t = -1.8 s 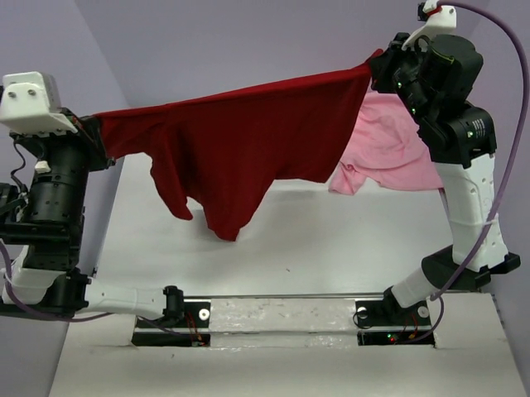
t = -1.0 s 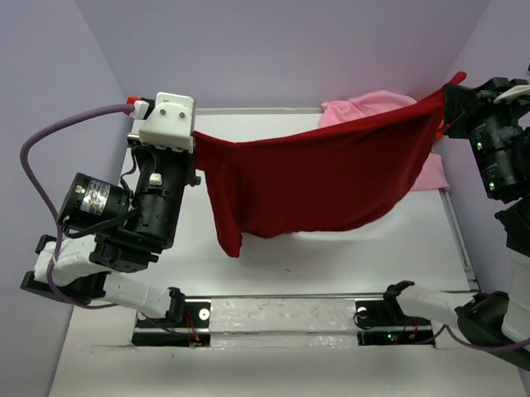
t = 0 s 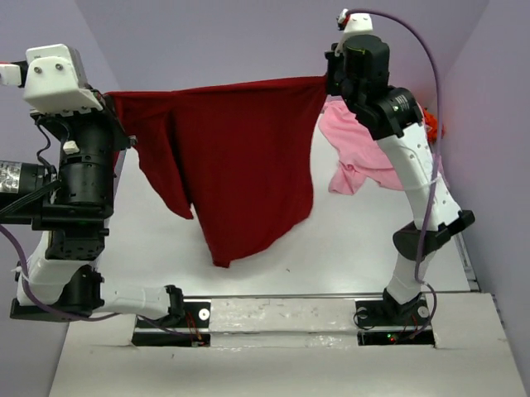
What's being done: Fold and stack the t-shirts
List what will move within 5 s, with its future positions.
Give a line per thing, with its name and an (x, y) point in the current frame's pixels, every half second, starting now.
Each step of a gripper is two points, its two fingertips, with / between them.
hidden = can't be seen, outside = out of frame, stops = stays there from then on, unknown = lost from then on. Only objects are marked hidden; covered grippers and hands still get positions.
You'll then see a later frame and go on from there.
dark red t-shirt: (232, 156) (240, 154) (261, 152) (282, 166) (319, 187) (274, 181) (254, 178) (272, 152) (253, 152) (254, 158) (245, 166)
robot's left gripper: (113, 93)/(113, 93) (183, 87)/(183, 87) (208, 98)/(208, 98) (189, 138)/(189, 138) (205, 136)/(205, 136) (182, 134)/(182, 134) (215, 88)/(215, 88) (158, 97)/(158, 97) (156, 103)/(156, 103) (152, 103)/(152, 103) (110, 111)/(110, 111)
robot's right gripper: (336, 68)/(336, 68) (349, 73)/(349, 73) (353, 83)/(353, 83) (391, 102)/(391, 102) (429, 88)/(429, 88) (377, 110)/(377, 110) (367, 107)/(367, 107) (351, 100)/(351, 100) (352, 102)/(352, 102) (358, 105)/(358, 105) (370, 100)/(370, 100)

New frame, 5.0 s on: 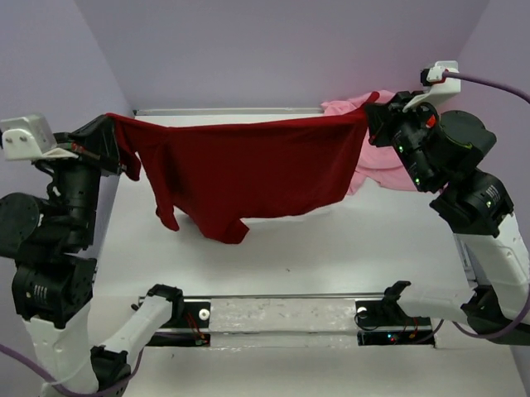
dark red t-shirt: (244, 167) (259, 149) (269, 141) (246, 126) (255, 147) (284, 166) (253, 135) (231, 148) (257, 196) (272, 192) (267, 203)
robot's left gripper: (112, 110)/(112, 110) (112, 51)/(112, 51) (194, 54)/(194, 54) (130, 59)/(130, 59) (115, 71)/(115, 71) (187, 54)/(187, 54) (185, 56)/(185, 56) (98, 86)/(98, 86) (143, 66)/(143, 66) (193, 107)/(202, 106) (192, 116)/(217, 114)
robot's right gripper: (370, 100)/(370, 100) (393, 32)/(393, 32) (355, 50)/(355, 50) (384, 48)/(384, 48) (383, 57)/(383, 57) (378, 42)/(378, 42) (343, 63)/(343, 63) (379, 68)/(379, 68) (356, 52)/(356, 52) (331, 96)/(335, 96) (308, 117)/(331, 114)

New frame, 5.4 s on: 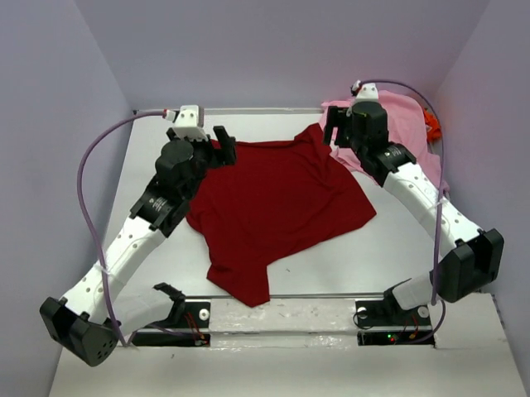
robot's left gripper: (205, 137)/(234, 137) (227, 202)/(254, 204) (231, 208)/(258, 211) (249, 240)/(275, 246) (240, 265)/(266, 268) (243, 280)/(272, 284) (252, 245)/(280, 247) (239, 171)/(266, 168) (212, 169)/(236, 162) (207, 163)/(230, 158) (202, 165)/(225, 159)
robot's right gripper: (326, 129)/(350, 130) (340, 181)/(362, 185) (358, 196)/(378, 206) (349, 202)/(369, 210) (345, 190)/(365, 198) (339, 187)/(357, 194) (324, 183)/(340, 187) (303, 153)/(320, 156) (291, 153)/(310, 155) (289, 141)/(307, 144) (293, 149)/(310, 152)

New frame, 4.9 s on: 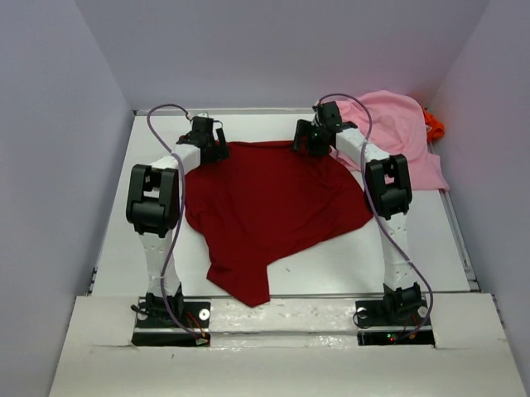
dark red t-shirt: (267, 203) (267, 203) (267, 203) (267, 203) (267, 203) (266, 202) (263, 196) (259, 184) (258, 182) stops
robot's left gripper: (201, 162)/(224, 156) (203, 160)/(225, 155) (200, 151)/(221, 145) (207, 147)/(232, 144) (208, 161)/(233, 158) (216, 183)/(240, 181) (211, 176)/(234, 172) (211, 162)/(233, 160) (202, 153)/(226, 150) (208, 166)/(236, 166) (213, 203)/(240, 204)
robot's right gripper: (291, 151)/(309, 154) (296, 140)/(313, 144) (294, 140)/(311, 144) (302, 142)/(320, 144) (303, 165)/(321, 167) (303, 172)/(321, 174) (300, 167)/(317, 169) (293, 154)/(310, 156) (297, 157)/(315, 159) (315, 161)/(335, 163) (331, 189)/(352, 194)

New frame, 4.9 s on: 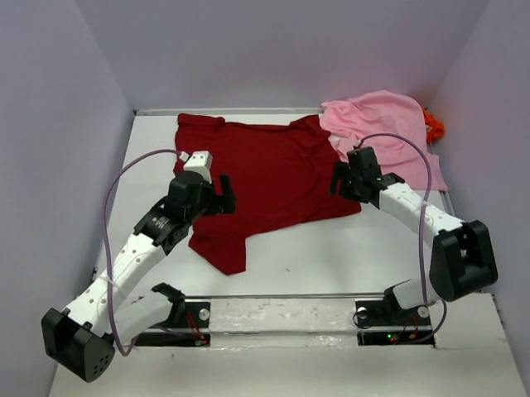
robot's left gripper: (208, 197)/(235, 197) (219, 210)/(247, 212) (221, 197)/(249, 201) (219, 195)/(247, 199) (219, 196)/(247, 201) (220, 198)/(247, 203) (227, 211)/(254, 214) (214, 233)/(243, 230) (221, 221)/(246, 230) (237, 220)/(260, 235) (236, 236)/(257, 253)
robot's right gripper: (330, 191)/(350, 195) (339, 198)/(359, 206) (350, 210)/(368, 218) (349, 209)/(359, 213) (348, 206)/(348, 206) (353, 189)/(353, 189) (347, 186)/(347, 186) (342, 184)/(342, 184) stops

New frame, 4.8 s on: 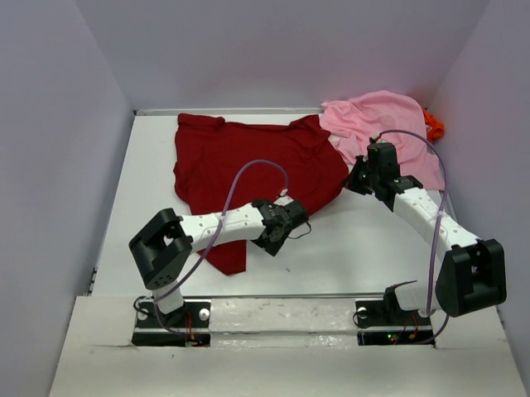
dark red t-shirt: (253, 179) (253, 179) (253, 179) (253, 179) (253, 179) (253, 179) (253, 178) (253, 177) (252, 173) (251, 166) (251, 161)
robot's left gripper: (241, 230)/(263, 247) (233, 238)/(253, 255) (236, 248)/(243, 253) (239, 255)/(248, 262) (238, 259)/(251, 271) (233, 263)/(244, 274) (234, 271)/(234, 271) (247, 249)/(247, 249) (244, 215)/(244, 215) (217, 189)/(217, 189) (211, 167)/(211, 167)
robot's right gripper: (342, 183)/(342, 183) (342, 183)/(342, 183) (342, 183)/(342, 183) (342, 183)/(342, 183) (342, 183)/(342, 183) (343, 181)/(343, 181) (343, 180)/(343, 180) (343, 179)/(343, 179) (338, 171)/(338, 171) (337, 151)/(337, 151) (342, 155)/(342, 155)

